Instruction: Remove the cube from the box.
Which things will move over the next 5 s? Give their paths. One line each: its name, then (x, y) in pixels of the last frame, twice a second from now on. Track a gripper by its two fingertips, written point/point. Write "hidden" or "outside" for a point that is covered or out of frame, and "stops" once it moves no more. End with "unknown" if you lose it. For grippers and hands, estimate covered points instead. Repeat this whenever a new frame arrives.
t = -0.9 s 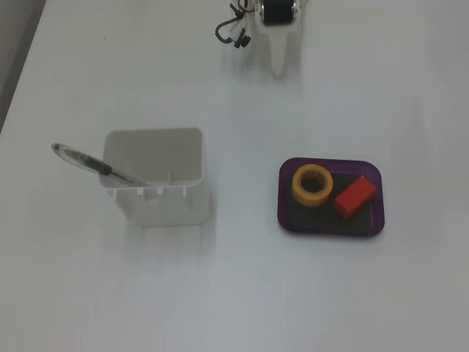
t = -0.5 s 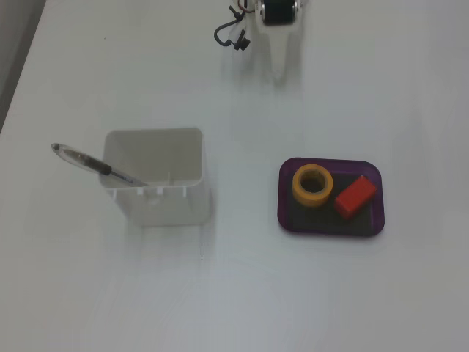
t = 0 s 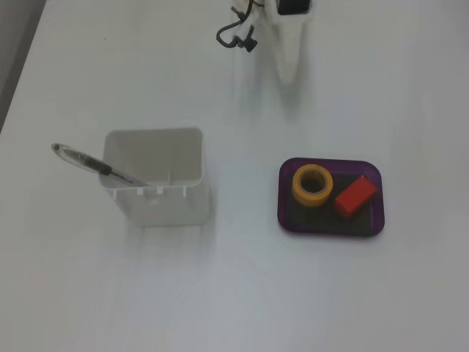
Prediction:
red block: (355, 197) (355, 197) (355, 197) (355, 197) (355, 197) (356, 184) (358, 153) (361, 122) (310, 106) (281, 110) (275, 117)
gripper: (286, 75)/(286, 75) (291, 61)/(296, 57) (347, 95)/(361, 101) (363, 163)/(381, 180) (355, 181)/(371, 199) (355, 184)/(364, 192) (360, 185)/(365, 189) (373, 127)/(378, 131) (316, 97)/(318, 101) (287, 111)/(288, 114) (288, 116)/(288, 119)

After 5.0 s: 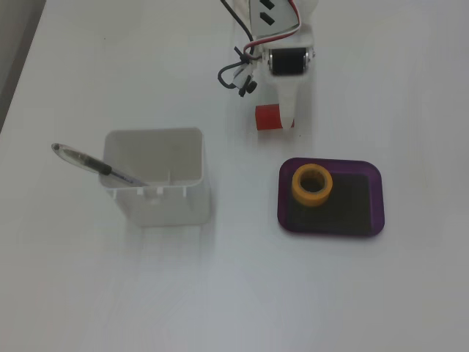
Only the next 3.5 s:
red block: (275, 117) (273, 118) (277, 128) stops
gripper: (288, 116)/(288, 119) (286, 112)/(287, 117) (286, 110)/(287, 119) (289, 71)/(290, 72) (284, 79)/(284, 82) (278, 75)/(277, 80) (269, 76)/(268, 78) (269, 75)/(269, 76)

